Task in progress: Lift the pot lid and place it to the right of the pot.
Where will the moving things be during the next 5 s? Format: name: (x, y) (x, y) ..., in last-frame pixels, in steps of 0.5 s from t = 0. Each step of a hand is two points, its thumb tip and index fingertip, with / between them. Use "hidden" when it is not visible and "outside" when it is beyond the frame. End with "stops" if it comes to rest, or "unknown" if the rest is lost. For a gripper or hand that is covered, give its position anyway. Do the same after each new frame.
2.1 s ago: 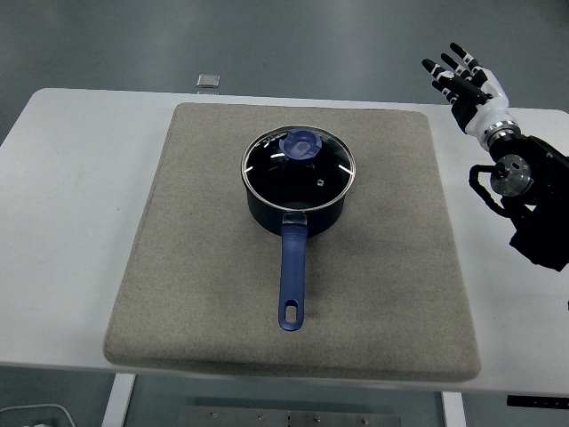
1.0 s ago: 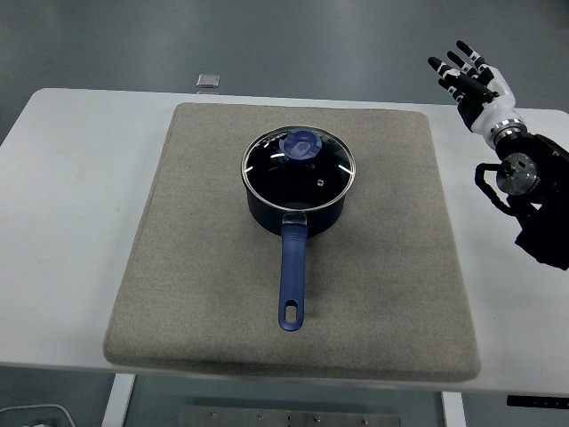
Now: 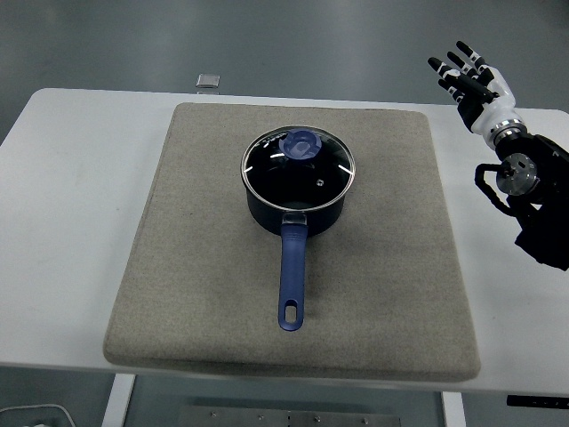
white and black robot hand: (440, 69)/(429, 61) (451, 66)/(440, 57) (454, 64)/(444, 55) (458, 62)/(448, 53) (462, 60)/(452, 51) (459, 63)/(450, 54) (463, 56)/(456, 51) (441, 29)/(445, 8) (410, 37)/(415, 14) (369, 59)/(364, 14) (342, 88)/(315, 25)

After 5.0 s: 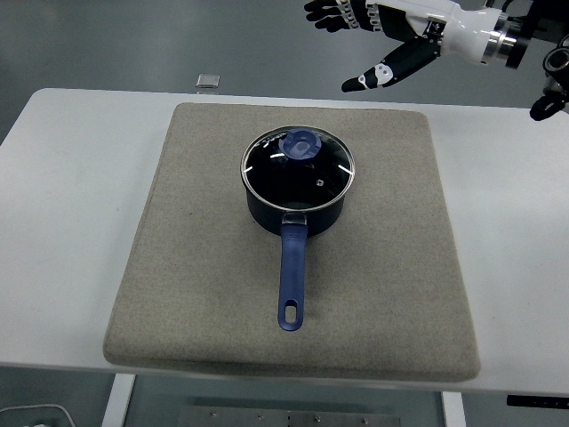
white and black robot hand: (342, 88)/(315, 25) (346, 86)/(316, 22) (346, 122)/(297, 52) (340, 134)/(286, 73) (338, 146)/(279, 93) (337, 153)/(271, 106) (333, 157)/(265, 113) (335, 164)/(267, 124) (330, 164)/(261, 125) (330, 167)/(263, 129) (330, 167)/(266, 130)

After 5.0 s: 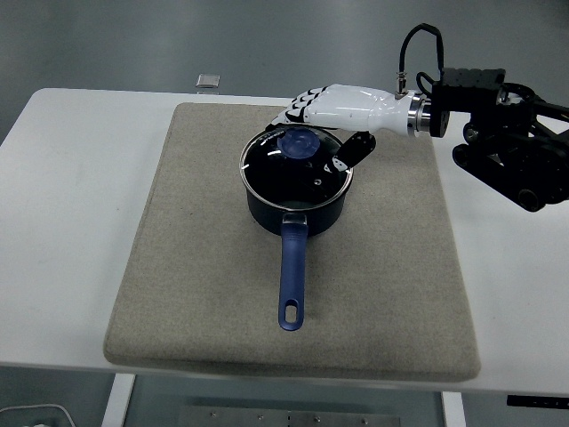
glass pot lid with blue knob: (296, 167) (295, 167) (295, 167) (296, 167) (297, 169) (300, 171) (300, 171) (301, 171) (301, 166) (303, 152) (317, 133)
white and black robot hand: (330, 167)/(266, 130) (330, 168)/(268, 131) (328, 169)/(270, 134) (328, 169)/(271, 136) (327, 169)/(272, 137) (326, 168)/(275, 140) (327, 168)/(276, 141) (328, 167)/(276, 141) (328, 161)/(278, 132) (329, 147)/(279, 119) (331, 126)/(294, 101)

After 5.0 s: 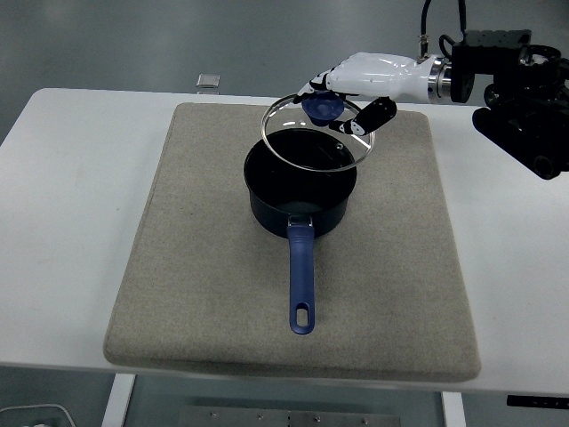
glass pot lid with blue knob: (317, 133) (356, 108) (390, 104) (419, 135) (425, 154) (429, 160) (426, 166) (421, 161) (420, 167) stops
white and black robot hand: (331, 126)/(294, 101) (366, 103)/(335, 76) (401, 99)/(372, 71) (427, 129)/(399, 104) (433, 149)/(407, 124) (437, 156)/(412, 130) (435, 162)/(411, 137) (431, 157)/(409, 130) (432, 163)/(412, 136) (448, 164)/(421, 120) (463, 119)/(437, 65)

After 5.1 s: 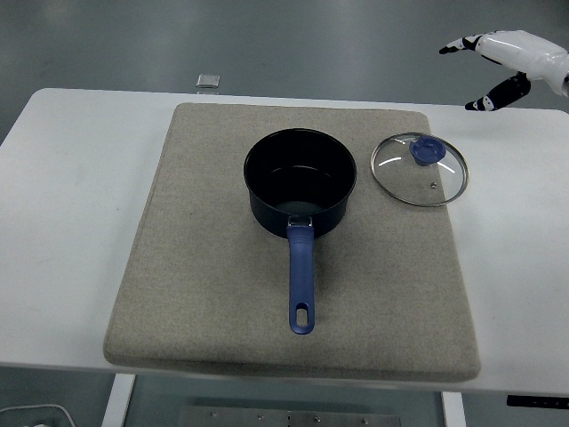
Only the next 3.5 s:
white and black robot hand: (466, 108)/(440, 52) (412, 41)/(436, 0) (453, 0)/(475, 0) (453, 2)/(462, 1) (468, 11)/(462, 5) (467, 19)/(457, 10) (482, 14)/(471, 3) (500, 9)/(490, 0)

